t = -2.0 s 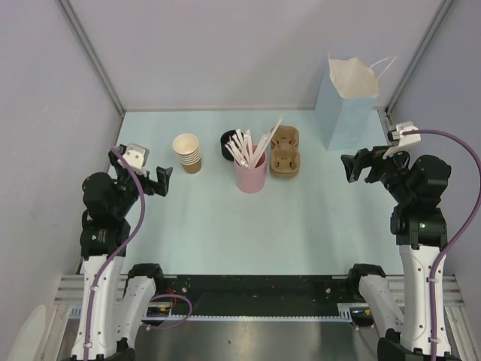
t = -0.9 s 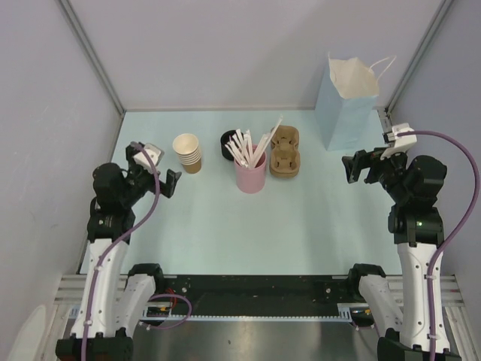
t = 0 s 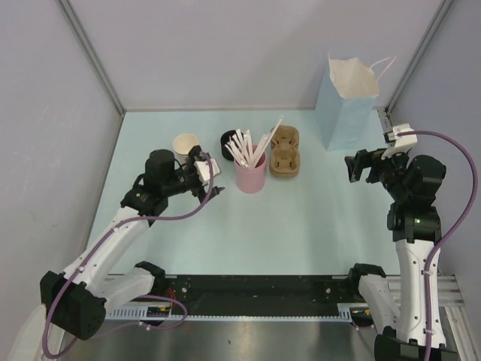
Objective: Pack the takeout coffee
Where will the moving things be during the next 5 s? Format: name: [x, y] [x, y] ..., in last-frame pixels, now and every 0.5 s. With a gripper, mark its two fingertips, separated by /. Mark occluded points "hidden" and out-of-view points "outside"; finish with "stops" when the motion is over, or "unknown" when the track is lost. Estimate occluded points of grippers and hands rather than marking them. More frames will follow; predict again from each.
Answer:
pink cup of straws: [250, 168] [250, 168] [250, 168] [250, 168] [250, 168] [249, 167] [246, 165] [244, 163] [232, 154] [208, 134] [177, 116]
robot's left gripper: [213, 161]/[224, 187] [231, 164]/[236, 191] [240, 160]/[244, 186] [247, 154]/[248, 174] [245, 163]/[244, 176] [243, 164]/[242, 170] [243, 167]/[243, 167] [242, 170]/[242, 170] [242, 161]/[242, 161] [229, 142]/[229, 142] [183, 124]/[183, 124]

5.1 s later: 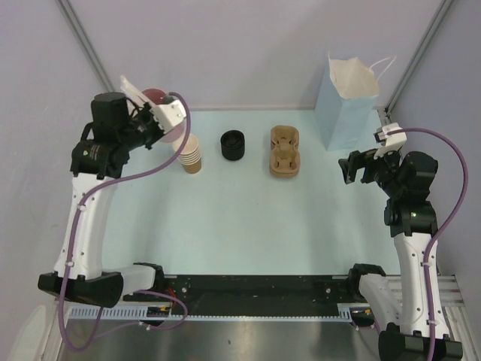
pink cup of straws: [161, 115] [118, 133] [119, 158] [121, 165] stops
robot's left gripper: [164, 122]/[164, 122] [122, 133]/[122, 133] [127, 159]/[127, 159] [128, 161]/[128, 161] [127, 161]/[127, 161] [125, 160]/[129, 162] [112, 138]/[135, 149] [127, 136]/[154, 155] [167, 179]/[183, 204] [174, 191]/[188, 216] [174, 192]/[188, 217]
robot's right gripper: [340, 160]/[368, 150] [340, 160]/[368, 150] [340, 160]/[368, 150] [340, 160]/[368, 150] [340, 160]/[368, 151] [340, 160]/[368, 151] [340, 160]/[368, 151] [340, 160]/[368, 151] [304, 173]/[324, 154] [296, 171]/[314, 153] [289, 199]/[300, 180]

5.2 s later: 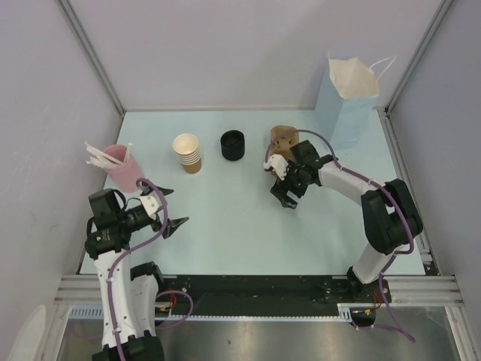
brown pulp cup carrier: [285, 150] [284, 147] [283, 138] [282, 130] stops
brown pulp cup carrier stack: [285, 153] [284, 149] [283, 141] [282, 133] stops
robot's right gripper: [283, 205]/[292, 186] [273, 200]/[282, 178] [259, 179]/[269, 158] [253, 179]/[263, 160] [281, 151]/[297, 129] [297, 131]/[317, 110] [275, 121]/[291, 109] [275, 131]/[289, 120] [277, 135]/[289, 124] [279, 134]/[285, 128] [279, 133]/[284, 128]

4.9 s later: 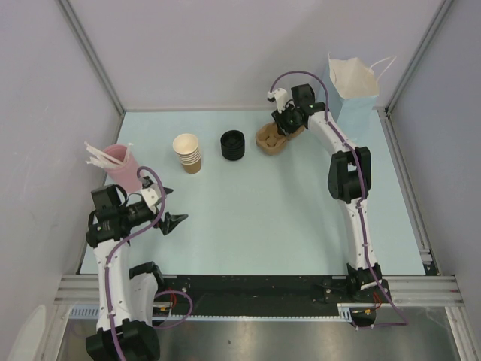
robot's right gripper: [279, 133]/[284, 128] [281, 129]/[286, 125] [278, 123]/[284, 119] [276, 126]/[284, 122] [277, 125]/[284, 122] [276, 126]/[287, 121] [276, 126]/[286, 121] [276, 126]/[284, 122] [276, 128]/[285, 123] [279, 127]/[282, 125] [279, 123]/[282, 121]

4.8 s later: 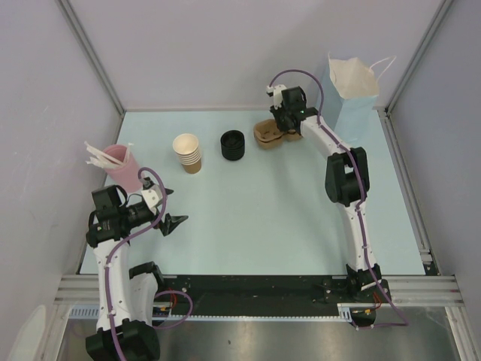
brown pulp cup carrier: [281, 128] [280, 118] [281, 137] [323, 175] [358, 190] stops
robot's right gripper: [279, 126]/[282, 125] [279, 117]/[282, 115] [280, 128]/[283, 126] [322, 171]/[325, 169] [358, 190]/[362, 188] [356, 187]/[374, 182] [361, 132]/[386, 120] [323, 97]/[344, 87] [317, 78]/[338, 71] [323, 81]/[328, 80] [329, 77]/[329, 77]

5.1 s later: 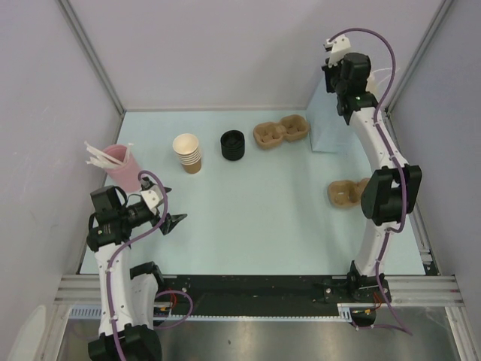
light blue paper bag: [339, 107] [332, 111] [307, 133] [272, 175] [280, 170] [281, 180] [280, 181] [280, 181] [280, 181] [272, 182] [261, 185]
robot's right gripper: [331, 74]/[331, 74] [337, 65]/[337, 65] [306, 95]/[306, 95] [281, 134]/[281, 134] [280, 131]/[280, 131] [258, 157]/[265, 147] [272, 144]/[288, 119] [328, 138]/[353, 123] [323, 184]/[341, 173] [289, 205]/[300, 192] [285, 208]/[296, 194]

